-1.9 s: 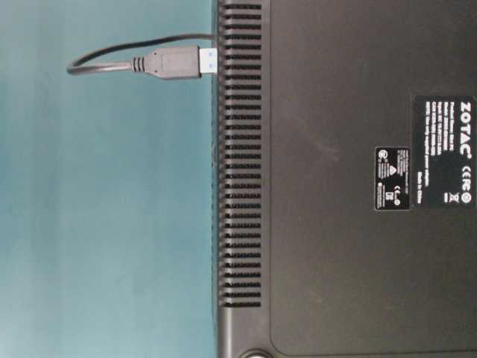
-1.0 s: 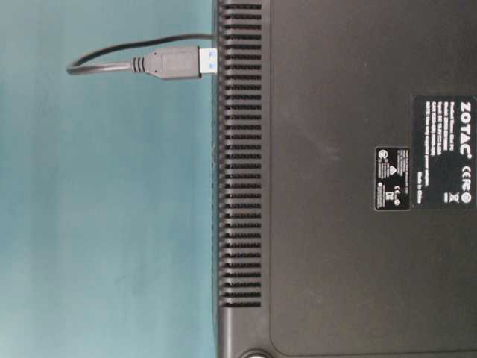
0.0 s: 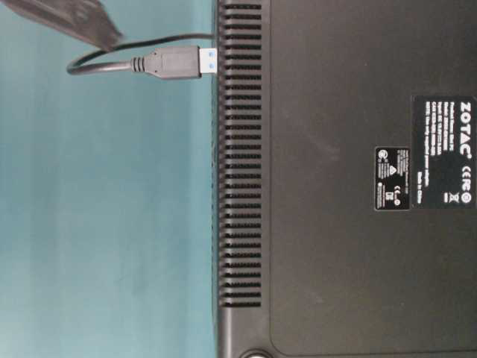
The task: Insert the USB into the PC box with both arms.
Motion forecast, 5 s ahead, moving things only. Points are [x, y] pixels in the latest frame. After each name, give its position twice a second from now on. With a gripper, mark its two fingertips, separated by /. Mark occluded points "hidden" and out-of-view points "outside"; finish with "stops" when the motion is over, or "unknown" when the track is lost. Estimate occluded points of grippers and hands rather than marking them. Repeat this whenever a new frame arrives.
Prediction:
black USB cable plug: [177, 62] [177, 62] [177, 62] [177, 62] [162, 68] [126, 126] [148, 157] [170, 159] [170, 161] [173, 158] [176, 155]
black robot gripper: [116, 44]/[110, 42] [136, 54]/[131, 52] [157, 64]/[152, 61] [177, 74]/[174, 70] [162, 77]/[159, 74] [128, 134]/[125, 129] [149, 164]/[146, 160] [173, 167]/[169, 162] [174, 169]/[170, 164] [179, 166]/[175, 161] [183, 163]/[180, 158]

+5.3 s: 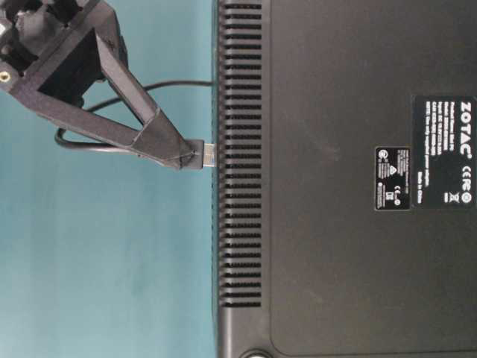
black robot gripper: [186, 160]/[183, 156] [187, 162]/[184, 157] [181, 163]/[175, 157] [155, 162]/[151, 157] [138, 172]/[137, 166] [141, 171]/[140, 165] [147, 166]/[146, 160] [160, 171]/[157, 163] [164, 171]/[161, 163] stops

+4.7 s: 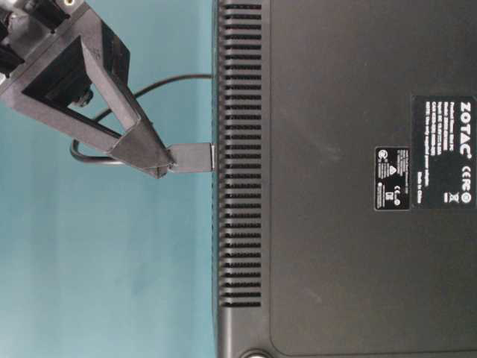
black robot gripper: [167, 170]/[164, 163] [167, 169]/[164, 162] [167, 169]/[164, 162] [169, 165]/[166, 159] [176, 149]/[173, 144] [182, 130]/[178, 125] [158, 90]/[154, 89] outside outside outside outside

